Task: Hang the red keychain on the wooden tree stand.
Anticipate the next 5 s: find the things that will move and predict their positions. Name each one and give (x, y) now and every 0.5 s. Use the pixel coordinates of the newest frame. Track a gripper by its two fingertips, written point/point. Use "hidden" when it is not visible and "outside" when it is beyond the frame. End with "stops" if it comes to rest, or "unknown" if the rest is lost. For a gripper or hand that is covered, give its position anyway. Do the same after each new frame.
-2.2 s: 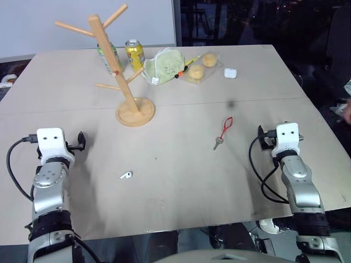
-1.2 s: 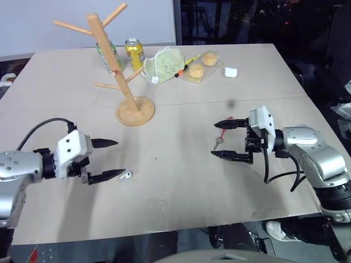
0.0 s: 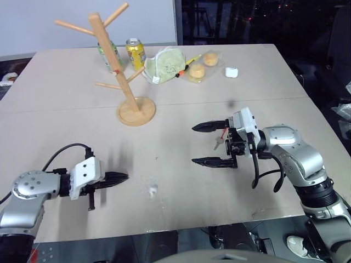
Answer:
white earbud: (152, 190) (164, 191) (165, 192) (165, 192) (165, 193) (149, 170) (97, 125) (52, 123) (44, 132) hidden hidden
left gripper: (128, 175)/(129, 178) (144, 168)/(144, 189) (158, 166)/(157, 200) (164, 174)/(162, 207) (167, 185)/(165, 204) (149, 166)/(149, 173) (95, 125)/(98, 127) (46, 123)/(61, 122) (44, 124)/(74, 127) (111, 105)/(128, 125) (150, 119)/(159, 144)
right gripper: (192, 129)/(191, 160) (196, 133)/(196, 165) (200, 141)/(202, 174) (204, 153)/(206, 187) (205, 157)/(207, 193) (205, 147)/(205, 181) (203, 129)/(199, 160) (199, 122)/(192, 151) (207, 120)/(198, 145) (232, 119)/(214, 132) (237, 126)/(217, 135)

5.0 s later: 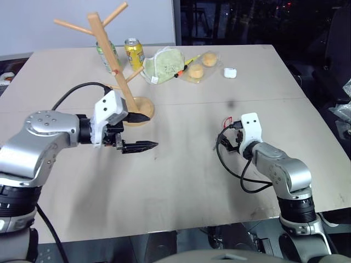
red keychain with key: (224, 133) (221, 131) (210, 125) (175, 101) (126, 83) (124, 81) (121, 80) (120, 80) (120, 88) stops
left gripper: (150, 119)/(159, 144) (154, 117)/(162, 142) (153, 114)/(162, 138) (122, 102)/(136, 119) (58, 94)/(81, 98) (60, 93)/(82, 98) (61, 93)/(84, 98) (62, 93)/(85, 98) (61, 94)/(85, 99) (79, 102)/(101, 111) (101, 113)/(122, 125)
right gripper: (237, 126)/(217, 135) (229, 128)/(217, 130) (214, 123)/(210, 125) (178, 99)/(175, 102) (132, 74)/(129, 78) (129, 74)/(126, 78) (126, 74)/(123, 78) (123, 75)/(121, 80) (124, 83)/(121, 87) (151, 93)/(146, 106) (186, 107)/(176, 129)

